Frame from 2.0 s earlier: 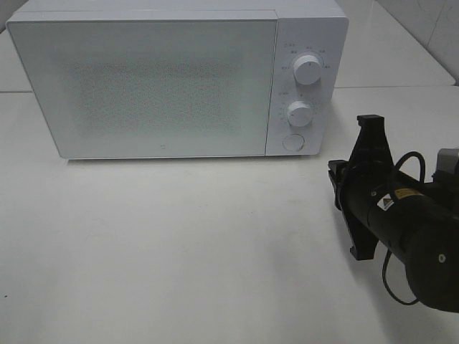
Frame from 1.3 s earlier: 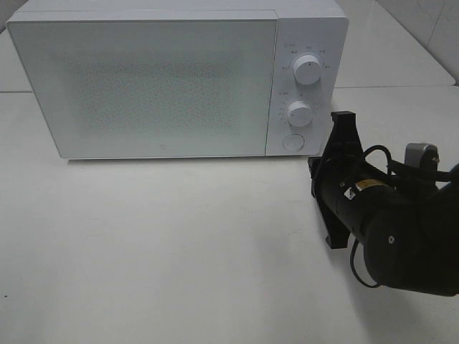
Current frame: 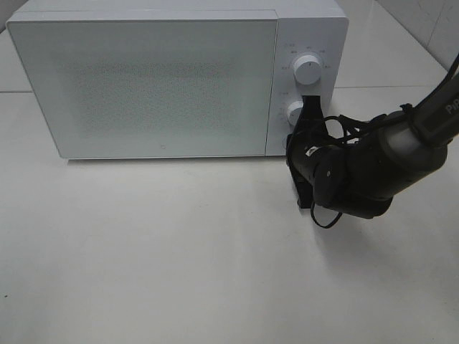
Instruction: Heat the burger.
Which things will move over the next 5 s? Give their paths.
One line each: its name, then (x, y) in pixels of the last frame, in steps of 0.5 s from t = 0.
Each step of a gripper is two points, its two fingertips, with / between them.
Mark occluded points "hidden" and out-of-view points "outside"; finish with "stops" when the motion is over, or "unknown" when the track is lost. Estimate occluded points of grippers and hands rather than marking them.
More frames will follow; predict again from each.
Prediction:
white microwave door: (149, 87) (149, 87) (149, 87) (120, 121) (91, 155) (84, 162) stops
right gripper: (291, 140)/(292, 145) (288, 140)/(289, 145) (289, 139)/(290, 144) (288, 139)/(289, 144) (288, 138)/(288, 143) (281, 141)/(282, 146) (273, 145)/(274, 150) (265, 148)/(267, 153) (255, 136)/(256, 144) (256, 140)/(261, 152) (281, 163)/(290, 175)

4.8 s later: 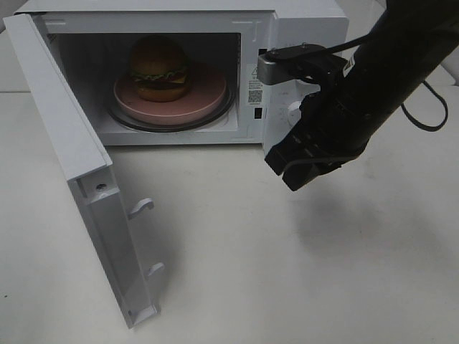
right gripper: (266, 158)/(276, 171) (303, 172)/(311, 181) (309, 174)/(314, 180) (286, 141)/(290, 147) (244, 130)/(247, 136) (209, 125)/(212, 134) (193, 123)/(195, 138) (183, 121)/(184, 139) (182, 116)/(182, 135) (184, 116)/(184, 131) (185, 115)/(186, 127)

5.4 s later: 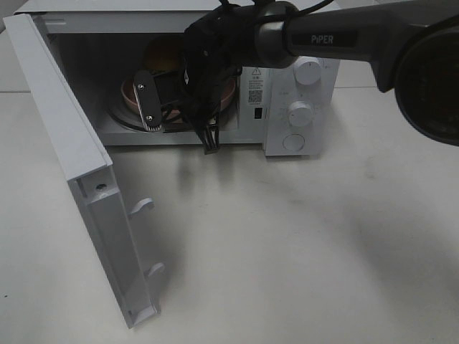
pink plate: (179, 91) (178, 98) (173, 101) (167, 102) (174, 108) (186, 118) (215, 135) (251, 149) (290, 163) (330, 176) (370, 178)
burger with lettuce and cheese: (171, 69) (169, 74) (164, 75) (157, 72) (164, 77) (173, 84) (202, 100) (236, 111) (272, 118) (308, 126) (349, 125)
right gripper: (188, 114)/(189, 124) (192, 120)/(192, 129) (193, 122)/(194, 131) (195, 121)/(195, 130) (206, 129)/(207, 138) (222, 139)/(223, 149) (253, 159)/(255, 170) (289, 180)/(293, 193) (328, 202)/(333, 216) (366, 223)/(374, 240) (405, 231)/(413, 249)

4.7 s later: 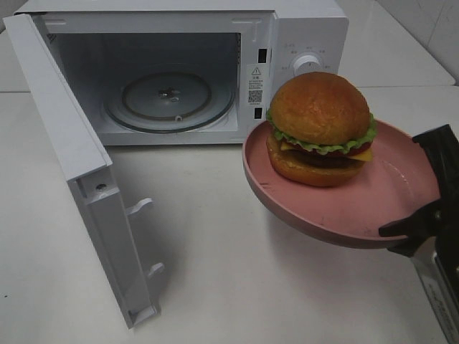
pink plate: (343, 181) (387, 176) (438, 172) (458, 172) hidden hidden hidden hidden hidden hidden (458, 233)
burger with lettuce and cheese: (320, 129) (366, 125) (421, 125) (458, 130) hidden hidden hidden hidden hidden hidden hidden
right gripper: (379, 231)/(388, 248) (418, 229)/(425, 248) (449, 224)/(454, 244) outside outside (458, 269)/(458, 282) (458, 248)/(458, 264) (454, 243)/(455, 264) (435, 232)/(440, 250) (413, 221)/(423, 233) (401, 210)/(413, 218)

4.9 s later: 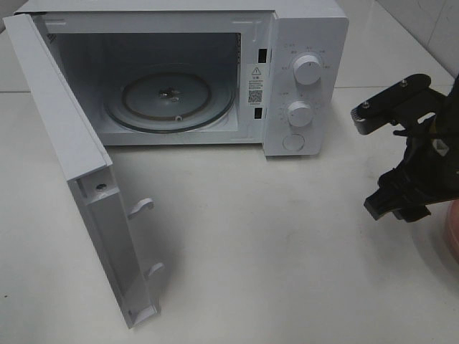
right gripper: (395, 211)/(409, 219) (424, 207)/(432, 214) (453, 202)/(454, 209) outside outside outside outside outside outside outside outside

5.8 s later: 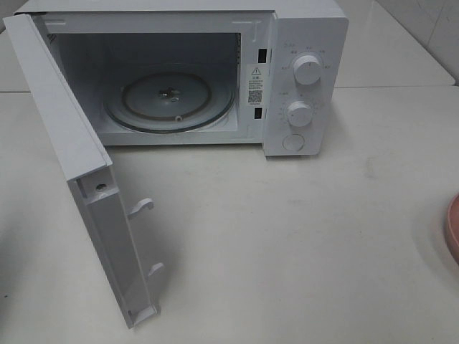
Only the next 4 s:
white microwave door: (82, 163) (82, 163) (82, 163) (118, 125) (150, 91) stops
left gripper: outside outside (44, 127)/(49, 162) (86, 111)/(92, 145) (137, 95)/(148, 127) (172, 90)/(190, 117) (207, 86)/(232, 108) (217, 92)/(241, 113) (199, 79)/(229, 96)

